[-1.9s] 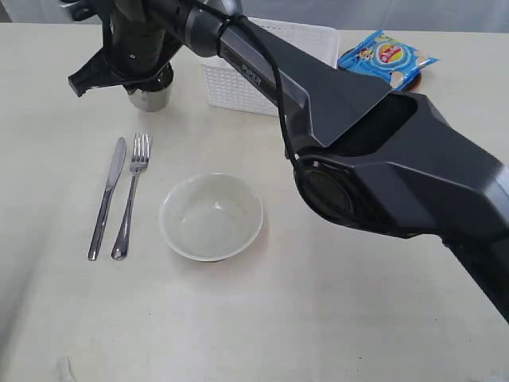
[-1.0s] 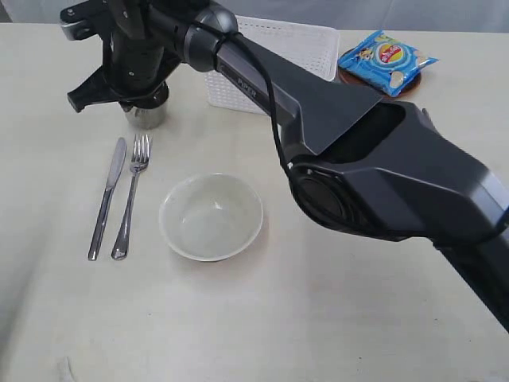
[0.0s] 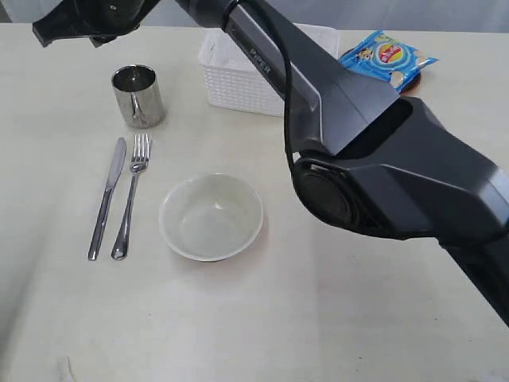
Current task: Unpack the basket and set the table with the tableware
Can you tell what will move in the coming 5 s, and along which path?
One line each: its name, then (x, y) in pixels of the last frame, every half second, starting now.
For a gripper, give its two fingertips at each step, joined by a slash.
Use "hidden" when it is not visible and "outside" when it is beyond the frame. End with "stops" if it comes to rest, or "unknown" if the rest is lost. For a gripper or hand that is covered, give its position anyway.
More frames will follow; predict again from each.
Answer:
robot's right gripper: (89, 42)/(99, 38) (54, 50)/(54, 50) (31, 45)/(31, 45) outside (187, 50)/(187, 50) (360, 33)/(360, 33) (368, 36)/(368, 36) (389, 89)/(389, 89) (413, 132)/(413, 132) (403, 138)/(425, 139) (406, 144)/(429, 145)

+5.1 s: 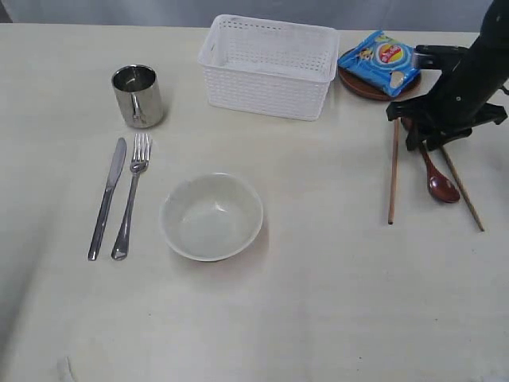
red-brown wooden spoon: (431, 162) (371, 110) (264, 126) (231, 171) (216, 190) (211, 193) stops
wooden chopstick: (394, 166) (394, 166) (394, 166) (394, 166) (394, 166) (394, 166) (394, 166) (394, 166) (394, 166) (356, 170) (293, 178)
robot's right gripper: (406, 147)/(428, 148) (410, 116)/(419, 118) (190, 104)/(200, 104) (187, 159)/(197, 158) (199, 166)/(209, 163) (184, 155)/(217, 148) (345, 43)/(382, 37) (392, 136)/(425, 135) (390, 154)/(406, 155) (387, 162)/(396, 162) (360, 109)/(364, 109)

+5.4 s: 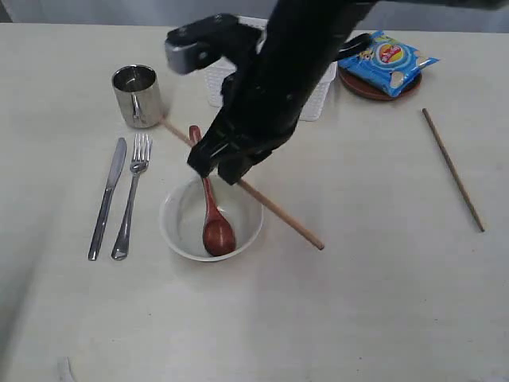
wooden chopstick: (243, 184) (227, 195) (226, 201) (224, 206) (227, 202) (231, 195) stops
robot's right gripper: (228, 176)/(231, 173) (210, 192)/(213, 189) (219, 200)/(221, 196) (211, 209)/(221, 194) (221, 157)/(235, 140) (400, 67)/(420, 62) (415, 141)/(434, 141) (430, 147)/(449, 146) (429, 155)/(448, 158) (432, 157)/(443, 159) (430, 162)/(439, 162)

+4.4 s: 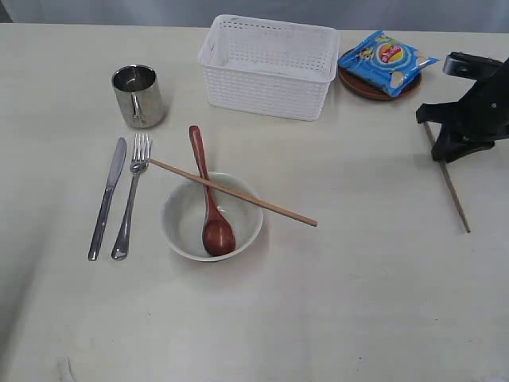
wooden chopstick: (445, 171) (444, 171) (388, 155) (318, 134) (272, 148) (243, 186) (229, 199) (227, 199) (225, 204) stops
robot's right gripper: (431, 157)/(444, 159) (431, 162)/(443, 162) (448, 115)/(452, 115) (314, 84)/(318, 83) (238, 170)/(241, 166) (200, 188)/(202, 184) (212, 196)/(214, 193) (208, 193)/(210, 189) (204, 198)/(214, 184) (213, 198)/(225, 181) (207, 220)/(207, 220)

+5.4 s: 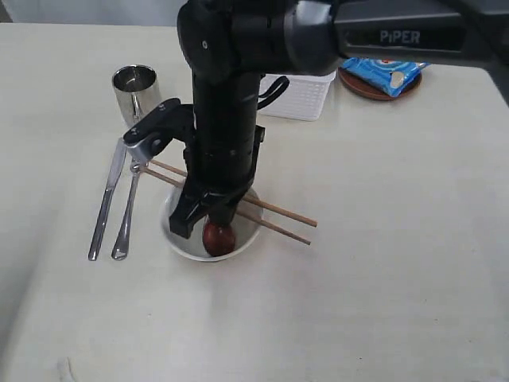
white plastic basket: (269, 68) (269, 68) (269, 68) (269, 68) (269, 68) (269, 68) (270, 70) (271, 56) hidden (497, 60) (462, 62)
brown wooden plate: (379, 76) (379, 76) (379, 76) (379, 76) (379, 76) (379, 76) (379, 76) (379, 76) (379, 76) (379, 76) (357, 78)
blue chip bag: (386, 63) (386, 63) (386, 63) (386, 63) (386, 63) (386, 63) (386, 63) (386, 63) (386, 63) (386, 63) (355, 64)
robot's right gripper: (220, 224)/(220, 224) (232, 214)/(232, 214) (224, 168)/(224, 168) (323, 81)/(323, 81) (321, 65)/(324, 64) (271, 61)/(288, 43) (265, 96)/(272, 87) outside outside (471, 58)/(473, 58) (431, 61)/(432, 61)

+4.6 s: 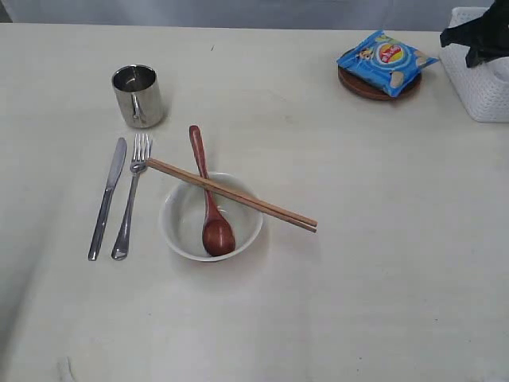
white plastic basket: (497, 65) (454, 62) (396, 67) (356, 81) (365, 86) (360, 86) stops
brown wooden plate: (379, 76) (351, 78) (299, 85) (244, 96) (240, 99) stops
blue chip bag: (386, 63) (347, 64) (289, 71) (235, 82) stops
robot's right gripper: (466, 63)/(468, 63) (418, 61)/(420, 61) (339, 76)/(340, 75) (305, 100)/(307, 100) (315, 82)/(316, 82) (309, 81)/(310, 81) (306, 84)/(308, 84) (307, 88)/(309, 88) (301, 89)/(313, 91) (299, 7)/(325, 7) (330, 66)/(331, 66)

